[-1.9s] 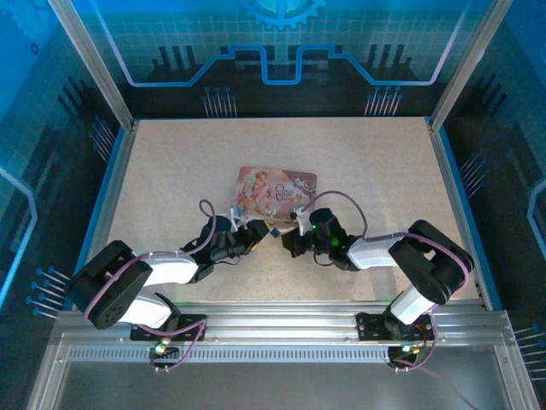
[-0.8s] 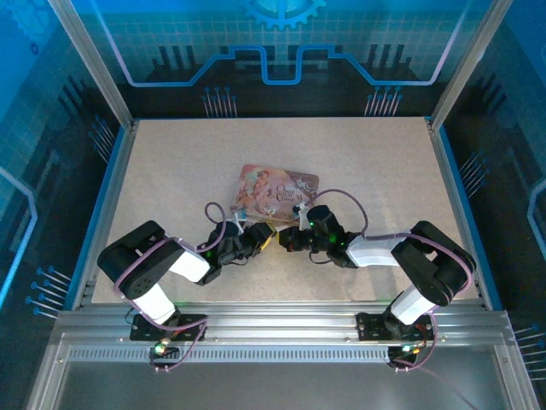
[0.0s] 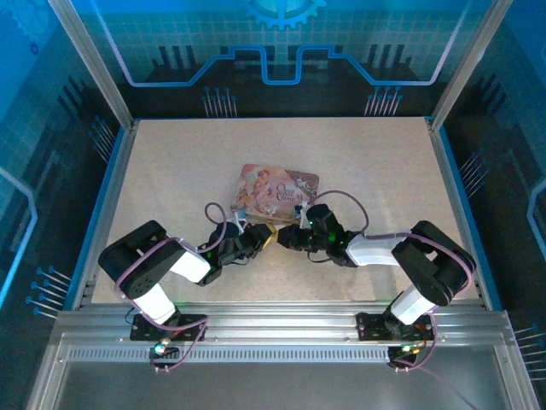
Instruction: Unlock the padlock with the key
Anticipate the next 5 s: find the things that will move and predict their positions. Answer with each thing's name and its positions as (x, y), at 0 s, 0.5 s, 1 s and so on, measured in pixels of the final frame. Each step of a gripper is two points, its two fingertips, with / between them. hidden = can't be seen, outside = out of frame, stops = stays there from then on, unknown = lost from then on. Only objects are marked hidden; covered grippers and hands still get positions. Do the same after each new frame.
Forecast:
robot's right gripper: (276, 237)/(277, 237) (276, 237)/(280, 238) (284, 229)/(293, 227) (288, 228)/(307, 208) (283, 246)/(297, 217) (277, 251)/(283, 232) (273, 246)/(279, 232) (274, 239)/(278, 230) (275, 238)/(277, 232) stops

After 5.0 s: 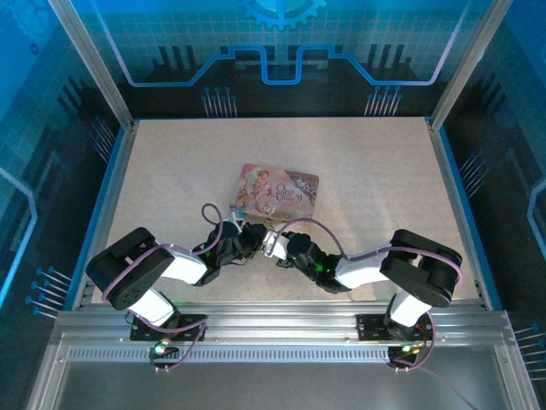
small silver key: hidden hidden (275, 237) (276, 236) (277, 236) (276, 237) (274, 238) (265, 239) (263, 236) (261, 232) (259, 229)
robot's left gripper: (270, 231)/(270, 230) (269, 231)/(269, 230) (269, 231)/(269, 230) (269, 232)/(272, 227) (257, 230)/(263, 222) (239, 229)/(249, 221) (234, 231)/(245, 221) (214, 222)/(229, 208) (213, 201)/(230, 186) (223, 196)/(237, 186) (226, 211)/(237, 204)
robot's right gripper: (275, 237)/(276, 235) (273, 237)/(275, 235) (274, 237)/(275, 235) (275, 236)/(277, 234) (278, 237)/(278, 236) (278, 238)/(278, 238) (276, 239)/(276, 239) (273, 238)/(277, 238) (276, 234)/(283, 234) (279, 229)/(288, 229) (281, 222)/(290, 221)

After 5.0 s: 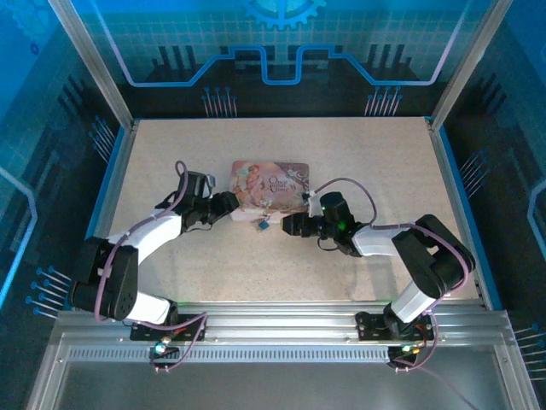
pink illustrated tin box: (270, 191) (265, 188) (263, 185) (263, 185) (263, 185) (263, 185) (262, 184) (261, 184) (261, 184) (260, 184) (256, 186)
robot's right gripper: (281, 222)/(290, 221) (281, 211)/(289, 210) (278, 208)/(286, 206) (271, 218)/(280, 216) (267, 216)/(274, 215) (264, 213)/(271, 211) (263, 212)/(268, 211) (266, 211)/(267, 211) (267, 211)/(267, 211) (271, 212)/(272, 212) (272, 212)/(272, 212)

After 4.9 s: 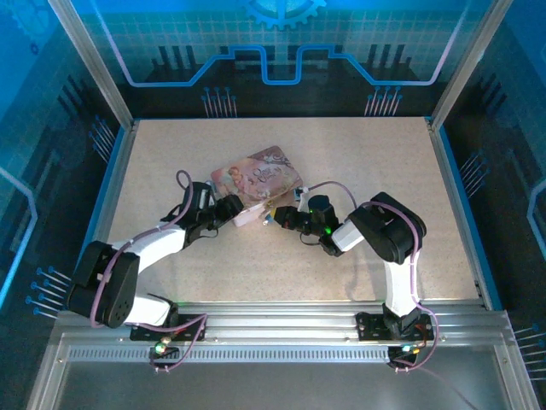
small blue padlock: (270, 215) (270, 214) (270, 213) (272, 210) (275, 207) (285, 206) (299, 222) (308, 244) (313, 262) (313, 270) (312, 272)
small silver key: (265, 223) (264, 222) (264, 220) (265, 216) (268, 213) (281, 213) (298, 231) (308, 253) (315, 271) (314, 278) (313, 280)
robot's left gripper: (228, 214)/(241, 205) (228, 216)/(240, 207) (228, 216)/(240, 207) (228, 217)/(240, 207) (224, 219)/(240, 208) (214, 214)/(233, 201) (207, 229)/(227, 215) (203, 235)/(223, 222) stops
robot's right gripper: (272, 212)/(272, 212) (272, 211)/(273, 212) (274, 209)/(274, 210) (275, 207)/(275, 207) (278, 204)/(278, 204) (288, 202)/(288, 202) (301, 218)/(301, 218) (312, 238)/(312, 238) (315, 259)/(316, 259) (313, 265)/(314, 265) (311, 266)/(312, 266)

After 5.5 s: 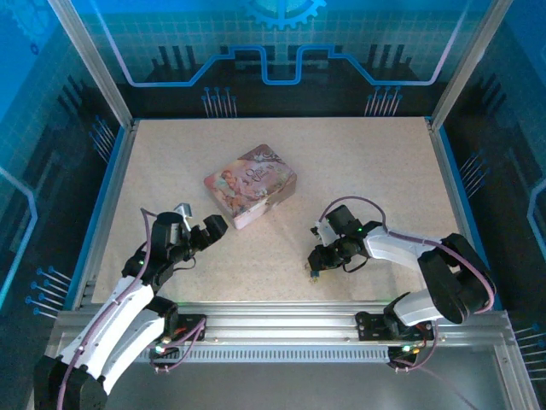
robot's left gripper: (203, 236)/(224, 223) (204, 236)/(224, 223) (200, 229)/(222, 216) (190, 219)/(214, 207) (176, 207)/(204, 198) (170, 196)/(200, 190) (170, 194)/(200, 192) (172, 190)/(202, 189) (179, 191)/(208, 192) stops
robot's right gripper: (310, 266)/(314, 265) (310, 263)/(317, 261) (311, 247)/(327, 244) (318, 230)/(343, 227) (339, 205)/(366, 204) (348, 197)/(377, 193) (350, 193)/(379, 188) stops

